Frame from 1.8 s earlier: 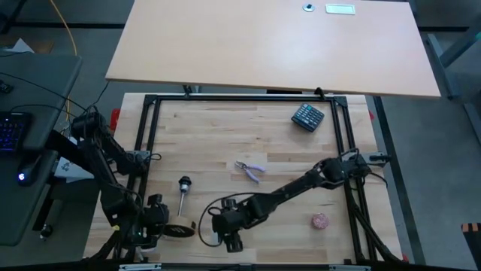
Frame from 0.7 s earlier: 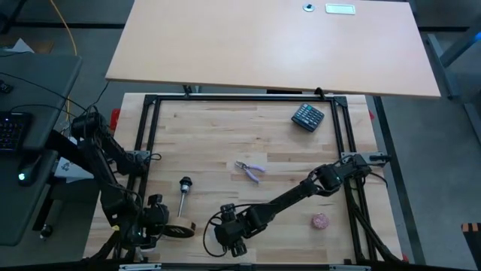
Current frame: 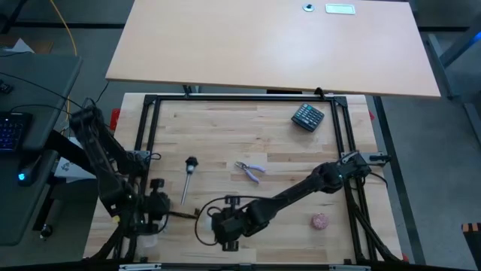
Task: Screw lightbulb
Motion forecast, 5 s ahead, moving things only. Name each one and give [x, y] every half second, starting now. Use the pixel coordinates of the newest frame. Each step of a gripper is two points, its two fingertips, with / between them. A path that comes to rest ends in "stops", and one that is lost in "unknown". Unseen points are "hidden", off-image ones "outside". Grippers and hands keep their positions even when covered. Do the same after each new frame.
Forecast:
small lamp with round wooden base: [183, 191] [201, 163] stops
white lightbulb: [214, 223] [250, 215] [256, 231] [250, 228] [214, 220] [199, 206] [195, 201] [193, 199] [194, 202] [192, 198] [192, 195]
bundled lamp cord with white plug: [152, 234] [161, 199] [163, 191] [162, 191] [162, 191] hidden hidden hidden hidden hidden hidden
robot's left gripper: [174, 204]/[173, 210] [192, 173]/[191, 179] [194, 170]/[193, 179] [192, 168]/[190, 182] [196, 177]/[187, 193] [193, 187]/[183, 199] [193, 192]/[182, 202] [195, 197]/[184, 207] [196, 200]/[185, 213] [196, 192]/[186, 206] [197, 191]/[184, 208]
robot's right gripper: [221, 225]/[221, 217] [254, 221]/[257, 214] [257, 238]/[261, 231] [253, 233]/[257, 226] [212, 228]/[214, 220] [198, 210]/[200, 202] [198, 203]/[199, 195] [197, 200]/[199, 193] [197, 202]/[199, 195] [197, 200]/[198, 192] [196, 198]/[197, 191]

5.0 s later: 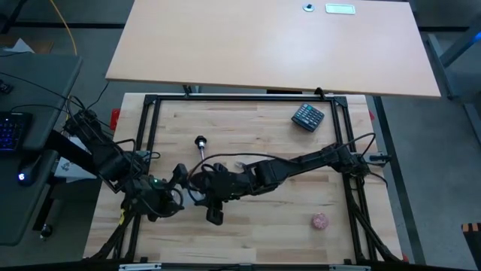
white lightbulb: [192, 195] [191, 194] [191, 194] [187, 188] [177, 172] [179, 165] [205, 169] [237, 166] [252, 160] [255, 152] [258, 145]
robot's left gripper: [197, 191]/[184, 208] [198, 188]/[186, 207] [198, 188]/[190, 201] [195, 186]/[189, 197] [177, 156]/[176, 169] [182, 163]/[182, 175] [205, 159]/[204, 172] [239, 158]/[241, 169] [263, 149]/[265, 162] [256, 142]/[257, 156] [261, 137]/[261, 151]
robot's right gripper: [196, 198]/[197, 191] [194, 197]/[196, 190] [195, 198]/[196, 191] [201, 200]/[204, 183] [221, 184]/[228, 168] [226, 178]/[233, 163] [246, 176]/[254, 161] [288, 169]/[294, 159] [278, 161]/[279, 157] [274, 144]/[273, 142] [270, 143]/[268, 143]

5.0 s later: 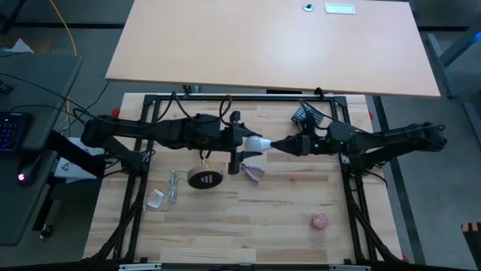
white lightbulb: [258, 145] [259, 145] [260, 145] [262, 133] [265, 103] [260, 87] [244, 95] [235, 100] [234, 100] [239, 110] [249, 127]
robot's left gripper: [261, 137]/[261, 151] [263, 137]/[263, 151] [263, 141]/[262, 154] [244, 130]/[244, 149] [243, 98]/[246, 113] [255, 96]/[254, 110] [250, 90]/[248, 104] [248, 88]/[247, 97] [244, 80]/[244, 89] [242, 124]/[243, 135] [260, 134]/[258, 146]
robot's right gripper: [270, 143]/[268, 143] [270, 145]/[266, 144] [269, 145]/[267, 144] [272, 137]/[270, 135] [293, 96]/[292, 93] [262, 96]/[263, 90] [251, 104]/[252, 98] [246, 108]/[247, 102] [248, 116]/[251, 101] [269, 128]/[272, 115] [255, 145]/[258, 131]

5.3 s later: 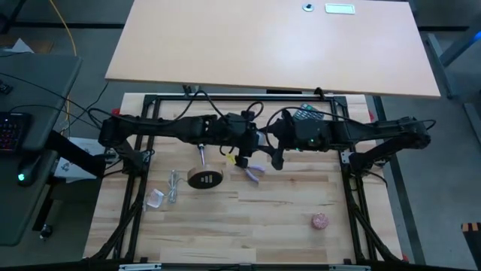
white lightbulb: [256, 138] [253, 135] [251, 134] [251, 138] [254, 142] [255, 142] [258, 143] [265, 145] stops
robot's left gripper: [265, 136]/[263, 147] [258, 128]/[257, 139] [255, 130]/[254, 141] [256, 136]/[255, 147] [258, 141]/[257, 152] [260, 143]/[258, 154] [256, 142]/[253, 159] [230, 135]/[230, 152] [204, 166]/[206, 181] [198, 164]/[207, 168] [189, 177]/[199, 168]
robot's right gripper: [255, 144]/[258, 130] [255, 141]/[259, 126] [257, 143]/[263, 120] [258, 148]/[262, 126] [252, 153]/[255, 130] [251, 149]/[253, 133] [251, 147]/[254, 133] [261, 150]/[263, 137] stops

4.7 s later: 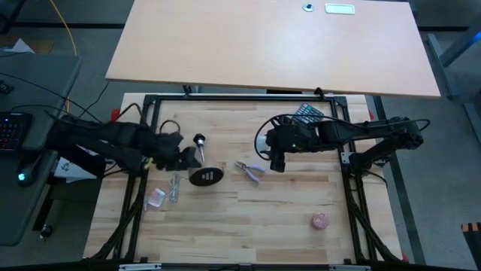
robot's left gripper: [188, 169]/[200, 167] [205, 172]/[213, 160] [205, 159]/[212, 163] [193, 159]/[197, 175] [193, 161]/[197, 175] [198, 166]/[199, 172] [190, 165]/[189, 170] [194, 157]/[190, 172] [189, 149]/[197, 162] [187, 172]/[199, 171] [194, 176]/[205, 170]
robot's right gripper: [260, 150]/[263, 137] [260, 150]/[263, 137] [260, 151]/[263, 139] [261, 151]/[263, 139] [260, 151]/[264, 139] [260, 151]/[264, 139] [260, 151]/[264, 139] [259, 150]/[263, 138] [259, 150]/[263, 138] [260, 146]/[264, 134] [260, 137]/[265, 127]

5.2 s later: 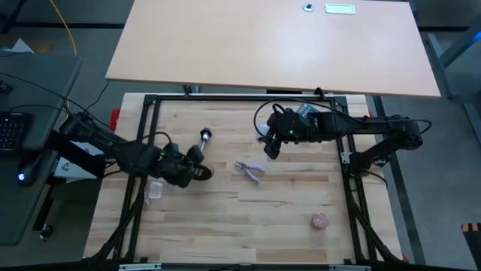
small lamp with round wooden base: [198, 158] [199, 155] [199, 155] [199, 155] [199, 155] [199, 155] [199, 154] [203, 160] [211, 169] [214, 173] [214, 173]
bundled lamp cord with white plug: [161, 183] [161, 181] [161, 181] [161, 181] [161, 181] [161, 181] [161, 181] [163, 174] [169, 167] stops
robot's left gripper: [193, 167]/[203, 159] [186, 161]/[196, 152] [180, 153]/[190, 155] [187, 150]/[189, 166] [172, 143]/[179, 154] [185, 129]/[186, 129] [191, 136]/[191, 136] [215, 130]/[215, 130] [234, 151]/[234, 151] [216, 147]/[216, 147] [209, 158]/[209, 162]

